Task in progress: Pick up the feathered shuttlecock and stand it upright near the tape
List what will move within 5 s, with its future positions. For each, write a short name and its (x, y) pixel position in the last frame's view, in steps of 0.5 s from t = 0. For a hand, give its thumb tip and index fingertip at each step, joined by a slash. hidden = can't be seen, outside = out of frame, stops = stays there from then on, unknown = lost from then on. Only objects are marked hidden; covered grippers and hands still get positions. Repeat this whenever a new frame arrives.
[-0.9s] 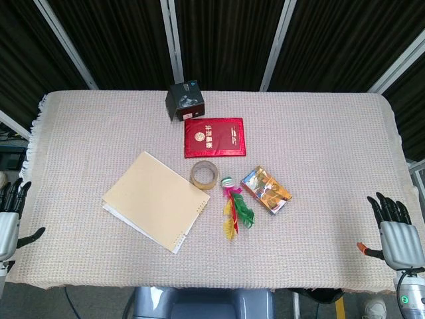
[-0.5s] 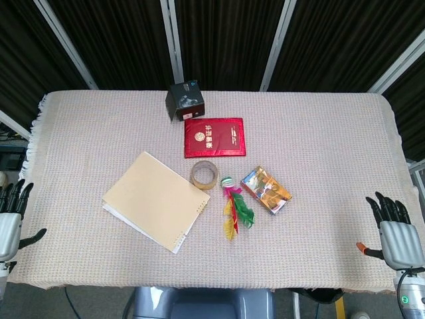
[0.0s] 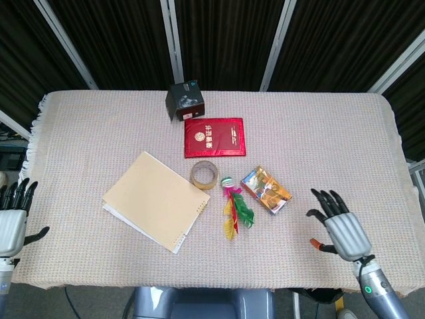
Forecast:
colorful feathered shuttlecock: (236, 208) (236, 208) (236, 208) (236, 208) (236, 208) (235, 207) (234, 205) (233, 200) (231, 193) (230, 181) (230, 171)
left robot hand: (48, 228)/(36, 183) (52, 227)/(43, 182) (52, 225)/(42, 180) (50, 223)/(39, 179) (51, 223)/(40, 179) (53, 223)/(42, 179) (55, 224)/(45, 179) (55, 224)/(45, 179) (56, 224)/(45, 179) (55, 222)/(43, 177) (53, 221)/(41, 175)
right robot hand: (312, 241)/(307, 215) (267, 242)/(260, 220) (245, 241)/(236, 221) (233, 243)/(222, 223) (234, 235)/(226, 219) (230, 227)/(227, 219) (231, 220)/(231, 213) (228, 210)/(228, 205) (223, 196)/(223, 190) (220, 179)/(214, 168) (221, 166)/(204, 141)

